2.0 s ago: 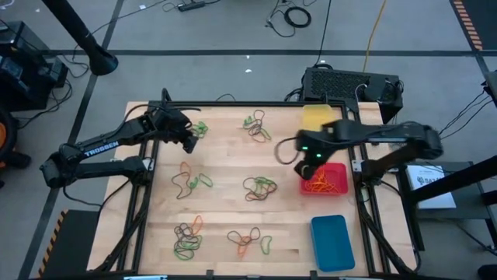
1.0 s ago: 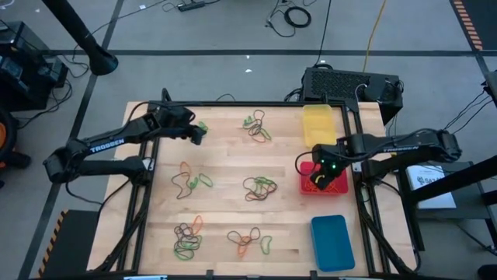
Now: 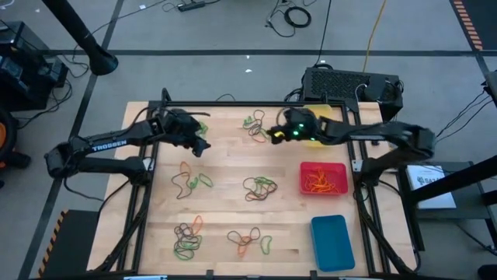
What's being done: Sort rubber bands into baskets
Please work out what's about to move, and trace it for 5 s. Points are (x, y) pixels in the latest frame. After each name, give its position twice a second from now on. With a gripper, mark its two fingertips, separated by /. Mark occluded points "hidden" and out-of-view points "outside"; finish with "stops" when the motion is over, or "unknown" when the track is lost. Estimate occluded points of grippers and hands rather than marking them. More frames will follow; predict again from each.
orange rubber band: (259, 136) hidden hidden hidden hidden hidden hidden hidden (326, 186) stops
robot's left gripper: (207, 143)/(211, 147) (203, 152)/(207, 156) (202, 152)/(207, 157) (202, 153)/(207, 158) (205, 152)/(208, 158) (218, 155)/(220, 161) (221, 160)/(225, 165) (221, 160)/(226, 163) (226, 164)/(230, 168) (208, 168)/(211, 174) (205, 166)/(206, 173)
robot's right gripper: (265, 132)/(268, 131) (252, 138)/(256, 135) (259, 143)/(262, 139) (255, 140)/(255, 140) (246, 161)/(246, 161) (296, 171)/(296, 171) (323, 174)/(323, 174) (334, 177)/(334, 177) (291, 181)/(292, 180) (255, 190)/(255, 188) (248, 198)/(249, 197)

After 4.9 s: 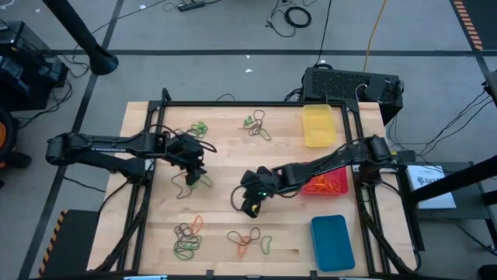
robot's left gripper: (204, 166)/(206, 173) (205, 163)/(207, 170) (206, 162)/(207, 170) (205, 162)/(207, 169) (205, 161)/(207, 169) (207, 159)/(209, 166) (209, 158)/(211, 165) (210, 157)/(212, 165) (211, 153)/(215, 159) stops
robot's right gripper: (244, 197)/(245, 195) (249, 199)/(250, 197) (248, 198)/(250, 197) (249, 199)/(250, 197) (252, 197)/(252, 197) (263, 199)/(263, 199) (315, 178)/(315, 178) (329, 174)/(329, 174) (324, 179)/(325, 178) (325, 183)/(328, 177) (288, 159)/(293, 153)

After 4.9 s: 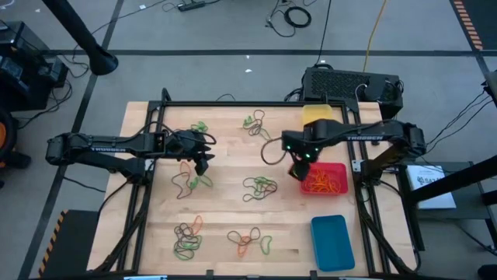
orange rubber band: (242, 249) (242, 249) (242, 249) (242, 249) (242, 249) (242, 249) (242, 249) (243, 242) (243, 237) hidden hidden
orange rubber band: (245, 243) (245, 243) (245, 243) (245, 243) (245, 243) (245, 243) (245, 243) (244, 239) (244, 232) (245, 226) (245, 226)
black rubber band: (244, 236) (244, 236) (244, 236) (244, 236) (244, 236) (243, 236) (242, 236) (244, 233) (248, 227) (256, 218) (257, 216)
robot's left gripper: (211, 150)/(215, 156) (209, 152)/(212, 159) (204, 156)/(206, 164) (209, 159)/(210, 167) stops
robot's right gripper: (300, 167)/(304, 160) (250, 156)/(253, 148) (232, 209)/(233, 200) (237, 245)/(237, 236) (245, 240)/(245, 234) (246, 238)/(246, 232) (245, 238)/(245, 234) (244, 236)/(244, 236) (267, 197)/(267, 196) (296, 181)/(296, 180) (320, 179)/(320, 179)

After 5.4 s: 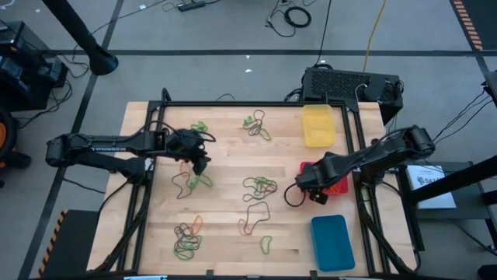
orange rubber band: (196, 226) (196, 226) (196, 226) (196, 226) (196, 226) (196, 226) (199, 226) (205, 226) (211, 224) hidden hidden
robot's left gripper: (207, 154)/(211, 159) (207, 161)/(212, 163) (204, 169)/(209, 173) (178, 168)/(183, 174) (178, 168)/(181, 175) (178, 168)/(181, 176) (178, 168)/(181, 175) (185, 168)/(190, 174) (186, 167)/(191, 174) (186, 166)/(190, 173) (187, 163)/(191, 170)
robot's right gripper: (324, 180)/(324, 180) (318, 177)/(319, 176) (304, 179)/(305, 173) (240, 181)/(241, 174) (201, 208)/(201, 200) (193, 224)/(192, 217) (203, 225)/(202, 218) (210, 226)/(208, 219) (212, 222)/(212, 221) (211, 205)/(211, 205) (269, 184)/(269, 184)

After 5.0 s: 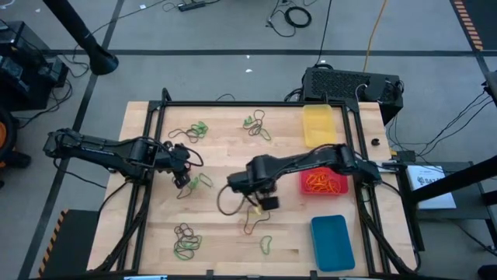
robot's left gripper: (187, 163)/(191, 170) (191, 162)/(195, 169) (187, 159)/(192, 164) (183, 163)/(189, 165) (178, 159)/(185, 161) (177, 159)/(183, 163) (178, 159)/(183, 165) (182, 164)/(183, 165) (198, 161)/(198, 161) (219, 167)/(219, 168) (218, 175)/(218, 175)
robot's right gripper: (269, 184)/(269, 184) (305, 169)/(305, 169) (316, 174)/(317, 173) (314, 177)/(315, 173) (309, 178)/(312, 171) (301, 176)/(305, 170) (287, 175)/(291, 171) (287, 177)/(291, 173) (262, 166)/(266, 162) (227, 167)/(229, 162) (222, 164)/(225, 159)

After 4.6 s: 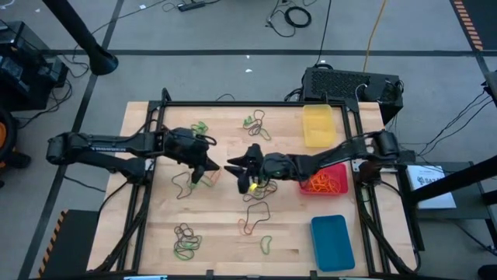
orange rubber band: (214, 177) (213, 178) (213, 180) (219, 172) (222, 168) (222, 168) (225, 172) hidden hidden hidden (319, 187)
robot's left gripper: (219, 169)/(219, 169) (218, 175)/(218, 175) (219, 173)/(219, 173) (225, 167)/(225, 167) (226, 163)/(226, 163) (223, 159)/(224, 160) (217, 166)/(218, 173) (200, 149)/(202, 157) (205, 154)/(206, 161) (215, 159)/(216, 166) (217, 161)/(219, 167)
robot's right gripper: (224, 166)/(227, 161) (222, 164)/(225, 160) (220, 174)/(224, 164) (217, 175)/(221, 164) (217, 174)/(220, 165) (219, 169)/(219, 169) (225, 175)/(225, 175) (268, 178)/(268, 178) (322, 180)/(322, 180) (324, 182)/(327, 180) (290, 181)/(294, 178)

